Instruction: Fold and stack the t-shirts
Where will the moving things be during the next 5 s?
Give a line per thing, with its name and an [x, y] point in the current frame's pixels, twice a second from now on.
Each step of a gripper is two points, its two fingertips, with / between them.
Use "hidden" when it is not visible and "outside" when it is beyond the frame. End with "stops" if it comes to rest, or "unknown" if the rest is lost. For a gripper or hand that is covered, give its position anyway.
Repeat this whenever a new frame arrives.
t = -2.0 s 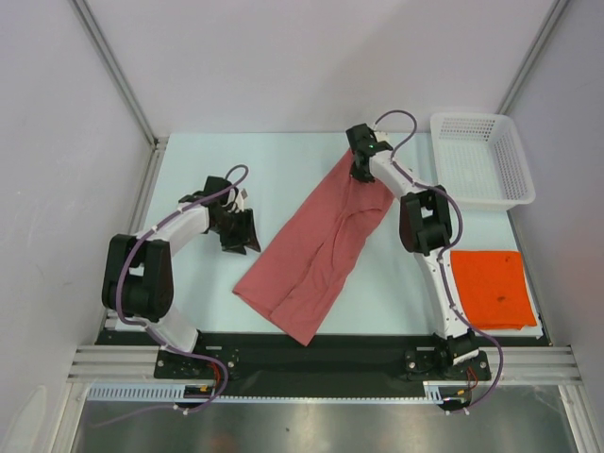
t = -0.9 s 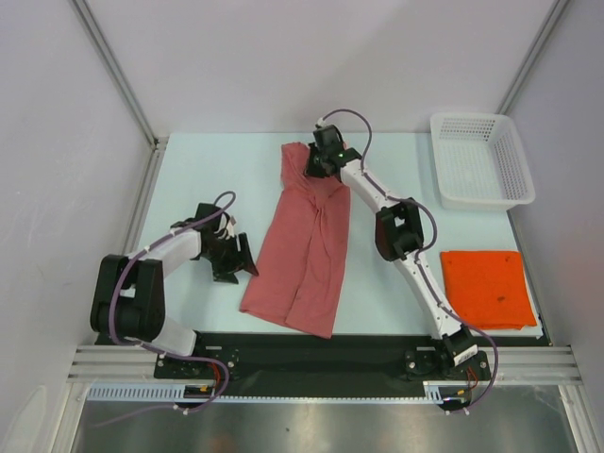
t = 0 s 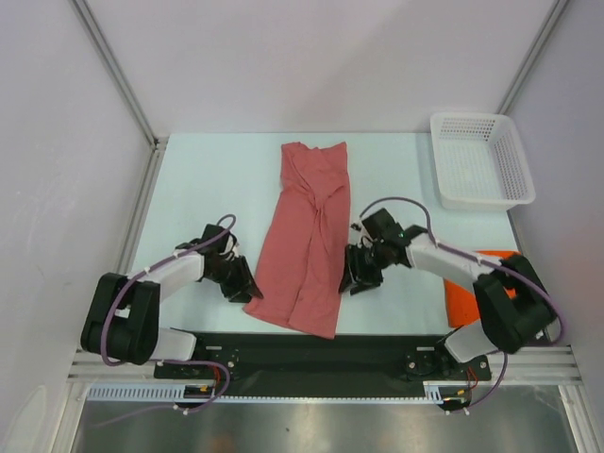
robot's left gripper: [254, 301]/[261, 297] [266, 321]/[276, 314] [266, 322]/[279, 313] [267, 309]/[280, 305] [303, 305]/[315, 304] [309, 310]/[316, 310] [313, 310]/[313, 310] [307, 312]/[307, 312] [292, 310]/[305, 310] [247, 319]/[269, 312] [250, 323]/[269, 315]
robot's right gripper: [340, 290]/[350, 291] [348, 320]/[359, 323] [348, 331]/[358, 334] [347, 330]/[358, 334] [347, 329]/[357, 332] [348, 330]/[357, 333] [348, 330]/[357, 333] [346, 330]/[355, 334] [345, 334]/[355, 338] [343, 335]/[351, 338] [346, 335]/[346, 335]

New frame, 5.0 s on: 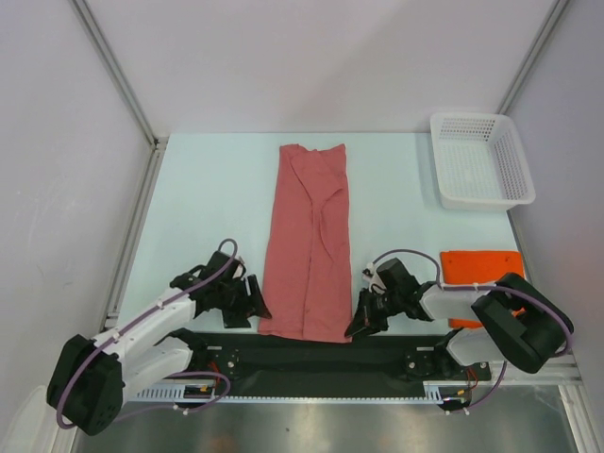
dusty pink t-shirt: [310, 245] [311, 245] [311, 241] [311, 223] [311, 208] stops
robot's left gripper: [251, 324]/[270, 316] [260, 329]/[273, 323] [271, 326]/[271, 326] [278, 273]/[278, 273] [279, 214]/[279, 214] [281, 211]/[281, 211] [269, 210]/[276, 206] [295, 218]/[296, 217] [289, 207]/[290, 207] [278, 205]/[283, 202] [293, 246]/[297, 244]
robot's right gripper: [346, 334]/[346, 334] [354, 335]/[354, 335] [353, 331]/[353, 331] [348, 268]/[348, 268] [347, 215]/[347, 215] [349, 212]/[349, 212] [348, 202]/[354, 206] [335, 214]/[335, 214] [336, 206]/[336, 206] [351, 199]/[351, 199] [328, 246]/[328, 246]

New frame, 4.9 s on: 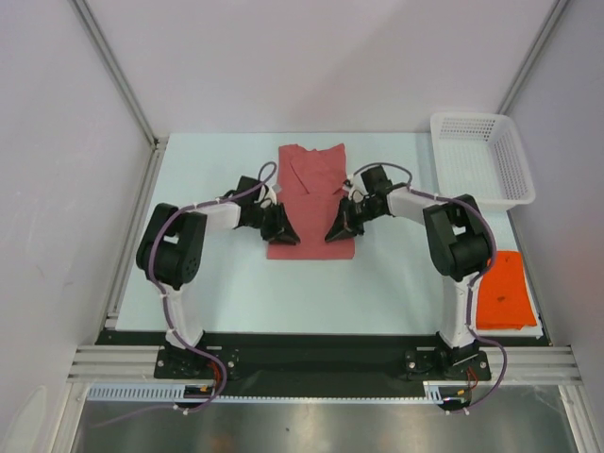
dusty pink t-shirt: [311, 205] [311, 206] [311, 206] [311, 206] [311, 206] [311, 207] [311, 214] [314, 241] [316, 241] [316, 224] [314, 215]
robot's left gripper: [295, 242]/[299, 240] [282, 250]/[284, 248] [262, 272]/[274, 260] [263, 270]/[267, 255] [265, 262]/[268, 250] [268, 259]/[270, 249] [269, 258]/[269, 258] [271, 294]/[271, 294] [269, 299]/[269, 299] [273, 216]/[273, 216] [272, 194]/[272, 194]
robot's right gripper: [327, 239]/[327, 239] [351, 253]/[351, 253] [351, 260]/[360, 269] [344, 260]/[347, 267] [348, 253]/[351, 263] [349, 253]/[351, 262] [353, 262]/[353, 262] [359, 298]/[359, 298] [365, 299]/[365, 299] [359, 215]/[359, 215] [353, 192]/[353, 192]

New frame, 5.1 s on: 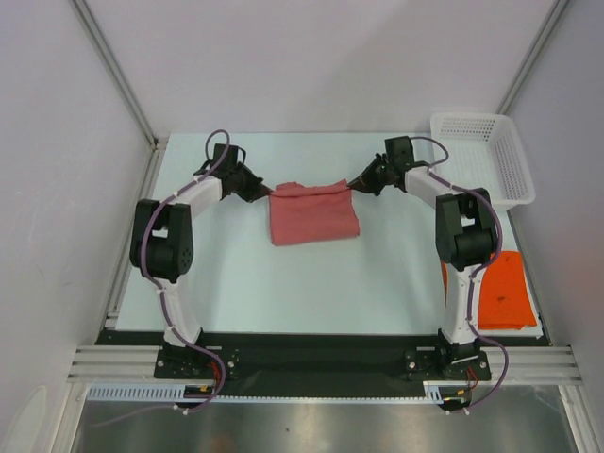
robot's left gripper: [270, 191]/[270, 191] [276, 182]/[276, 182] [265, 176]/[271, 172] [313, 183]/[314, 181] [287, 181]/[288, 179] [290, 163]/[293, 160] [306, 220]/[308, 218] [310, 210]/[311, 208] [276, 237]/[278, 236] [318, 263]/[325, 250] [345, 247]/[348, 233]
robot's right gripper: [350, 186]/[350, 186] [353, 179]/[353, 179] [359, 164]/[366, 172] [323, 177]/[323, 177] [340, 179]/[340, 179] [357, 161]/[362, 166] [337, 218]/[338, 220] [331, 211]/[334, 214] [361, 238]/[364, 243] [380, 222]/[392, 231] [396, 215]/[413, 224]

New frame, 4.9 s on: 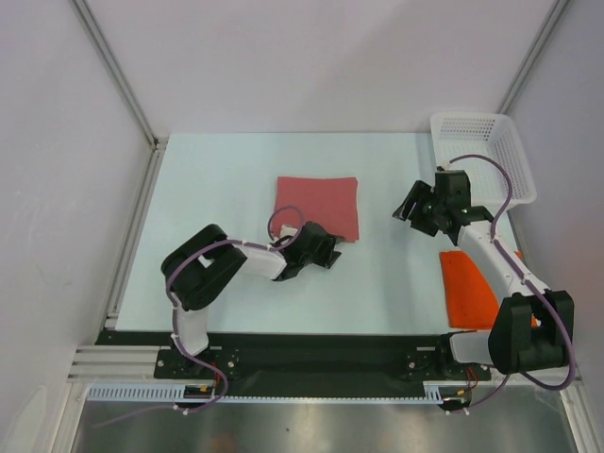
dusty pink t-shirt: [316, 209] [316, 209] [311, 212] [305, 213] [303, 217] [313, 229] [377, 246] [427, 247] [458, 243] [474, 245] [478, 251]
robot's left gripper: [340, 252]/[343, 238] [350, 238]/[351, 235] [332, 245]/[332, 245] [330, 238]/[330, 238] [325, 245]/[325, 245] [326, 266]/[330, 259] [301, 264]/[309, 264] [283, 266]/[290, 267] stops
robot's right gripper: [395, 215]/[411, 224] [394, 216]/[413, 224] [355, 208]/[370, 219] [328, 221]/[340, 235] [332, 210]/[339, 220] [348, 221]/[348, 221] [400, 238]/[400, 238] [463, 247]/[463, 247] [505, 228]/[505, 228] [517, 225]/[517, 225] [519, 235]/[519, 235]

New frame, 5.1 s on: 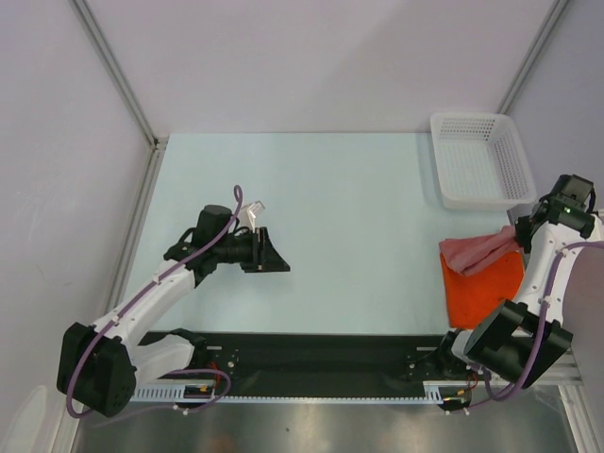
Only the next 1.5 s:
dusty pink t-shirt: [478, 253] [484, 273] [489, 276] [489, 276]
robot's left gripper: [283, 268]/[289, 267] [282, 268]/[288, 268] [270, 266]/[277, 265] [258, 280]/[265, 275]
robot's right gripper: [520, 239]/[520, 239] [516, 270]/[526, 296] [406, 193]/[431, 205] [343, 267]/[357, 283]

